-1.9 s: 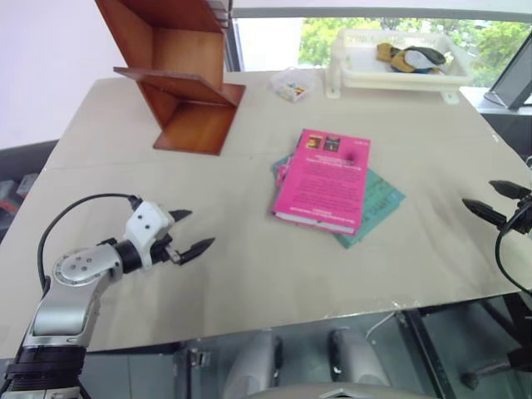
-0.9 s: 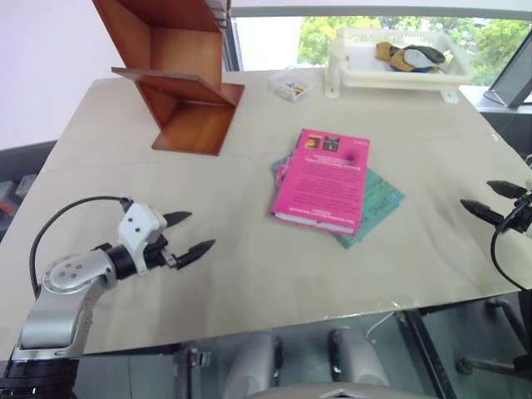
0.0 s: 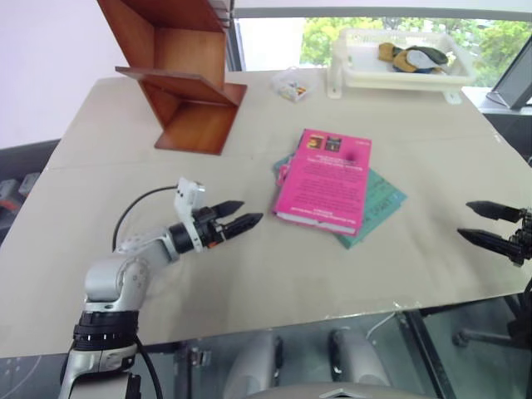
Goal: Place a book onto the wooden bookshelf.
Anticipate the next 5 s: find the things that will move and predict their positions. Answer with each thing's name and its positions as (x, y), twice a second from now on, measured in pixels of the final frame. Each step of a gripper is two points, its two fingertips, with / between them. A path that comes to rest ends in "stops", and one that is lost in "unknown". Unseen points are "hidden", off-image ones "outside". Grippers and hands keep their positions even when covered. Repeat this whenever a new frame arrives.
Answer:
pink book: (322, 180) (327, 180) (329, 180) (333, 181) (333, 178) (365, 110) (343, 77) (259, 68) (225, 52) (250, 79) (283, 129)
left gripper: (244, 203)/(263, 214) (287, 197)/(296, 189) (301, 196)/(311, 185) (309, 204)/(319, 191) (312, 207)/(320, 199) (319, 172)/(329, 166) (312, 88)/(320, 99) (231, 63)/(233, 82) (201, 49)/(202, 69) (230, 87)/(233, 99) (273, 155)/(279, 154)
right gripper: (465, 204)/(456, 229) (471, 213)/(463, 241) (476, 219)/(470, 253) (466, 217)/(467, 259) (466, 212)/(468, 256) (470, 195)/(468, 236) (469, 184)/(460, 219) (465, 177)/(456, 212) stops

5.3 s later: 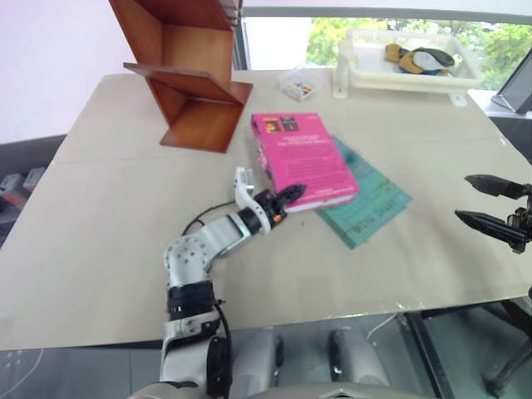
pink book: (303, 160) (329, 179) (335, 191) (337, 199) stops
left gripper: (299, 195)/(306, 186) (320, 207)/(327, 197) (324, 220)/(332, 208) (325, 239)/(333, 228) (328, 240)/(338, 228) (331, 240)/(342, 228) (328, 237)/(340, 224) (312, 215)/(319, 199) (296, 193)/(298, 174) (297, 190)/(298, 173) (299, 190)/(301, 176)
right gripper: (464, 178)/(454, 212) (463, 181)/(453, 214) (462, 183)/(452, 217) (463, 183)/(452, 217) (465, 185)/(454, 219) (467, 187)/(455, 221) (468, 188)/(456, 222) (468, 185)/(456, 219) (469, 181)/(456, 216) (470, 189)/(461, 225) (471, 198)/(467, 235)

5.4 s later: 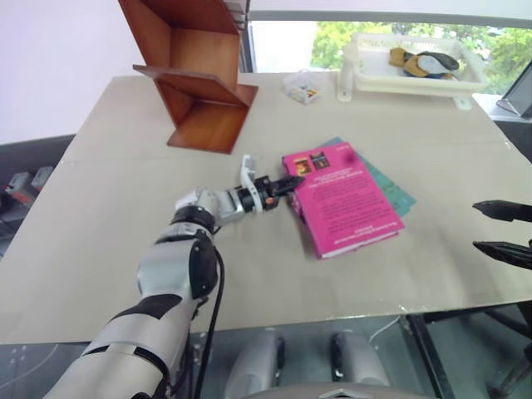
pink book: (342, 199) (339, 164) (338, 114) (328, 49) (258, 33) (211, 46) (165, 60) (163, 60) (165, 60) (168, 63) (174, 67)
left gripper: (301, 190)/(304, 179) (295, 158)/(298, 146) (292, 106)/(295, 97) (290, 23)/(302, 35) (247, 26)/(252, 41) (216, 39)/(221, 56) (185, 52)/(191, 71) (188, 53)/(196, 72) (151, 30)/(171, 67) (114, 111)/(144, 137) (105, 222)/(139, 235)
right gripper: (472, 205)/(472, 243) (471, 199)/(470, 236) (470, 189)/(467, 225) (470, 171)/(465, 205) (462, 150)/(458, 181) (456, 137)/(457, 170) (451, 125)/(455, 158) (455, 115)/(462, 150) (458, 113)/(464, 149) (463, 149)/(462, 181) (466, 191)/(456, 217)

